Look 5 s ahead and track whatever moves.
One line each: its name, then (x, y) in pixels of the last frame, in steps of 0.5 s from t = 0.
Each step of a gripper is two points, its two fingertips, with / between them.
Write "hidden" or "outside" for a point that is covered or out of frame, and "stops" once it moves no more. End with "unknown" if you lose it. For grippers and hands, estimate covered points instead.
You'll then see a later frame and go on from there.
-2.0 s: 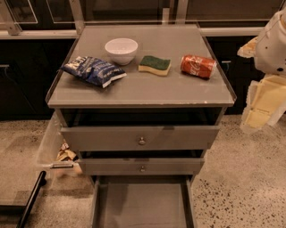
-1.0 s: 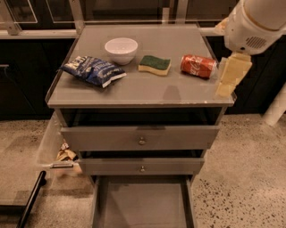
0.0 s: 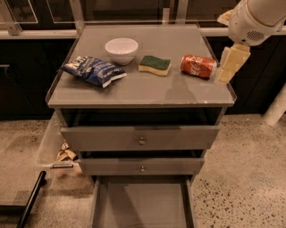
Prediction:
white gripper with yellow fingers: (220, 83)/(218, 20) (206, 81)/(215, 23) (196, 80)/(210, 29) (189, 81)/(204, 36) (186, 85)/(201, 44) (183, 87)/(198, 50) (183, 86)/(198, 52) (183, 79)/(191, 59) (183, 77)/(189, 62) stops

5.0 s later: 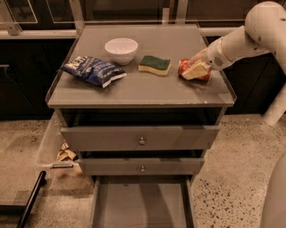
red Coca-Cola can: (195, 69) (195, 66) (200, 70) (205, 81) (207, 97) (209, 113) (202, 130) (190, 152) (183, 165) (182, 169) (179, 172)
white gripper with yellow fingers: (183, 76)/(189, 61) (182, 73)/(188, 56) (187, 78)/(194, 57) (193, 89)/(199, 66) (195, 106)/(201, 83) (198, 123)/(203, 100) (191, 140)/(197, 117) (180, 162)/(185, 141) (175, 175)/(180, 156) (174, 179)/(178, 160) (172, 182)/(176, 163)

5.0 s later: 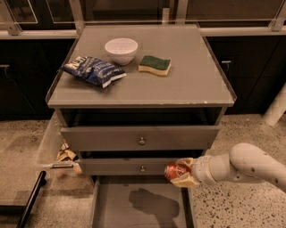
red Coca-Cola can: (179, 172) (179, 180) (179, 186) (179, 188) (178, 190) (172, 191) (166, 192) (163, 192) (162, 193) (160, 193) (159, 194)
white gripper with yellow fingers: (172, 182)/(176, 163) (172, 190)/(176, 172) (172, 195)/(176, 178) (172, 197)/(175, 181) (171, 199)/(175, 183) (165, 199)/(169, 184) (160, 200)/(164, 185) (157, 199)/(161, 185) (155, 200)/(160, 186) (153, 201)/(158, 187) (151, 202)/(157, 187)

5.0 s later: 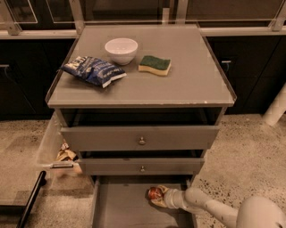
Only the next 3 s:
red Coca-Cola can: (159, 194) (159, 195) (158, 198) (158, 200) stops
white gripper with yellow fingers: (151, 202)/(157, 187) (151, 203)/(157, 188) (151, 207)/(157, 189) (153, 212)/(162, 181) (157, 215)/(166, 176) (166, 219)/(172, 178) (174, 224)/(178, 179)

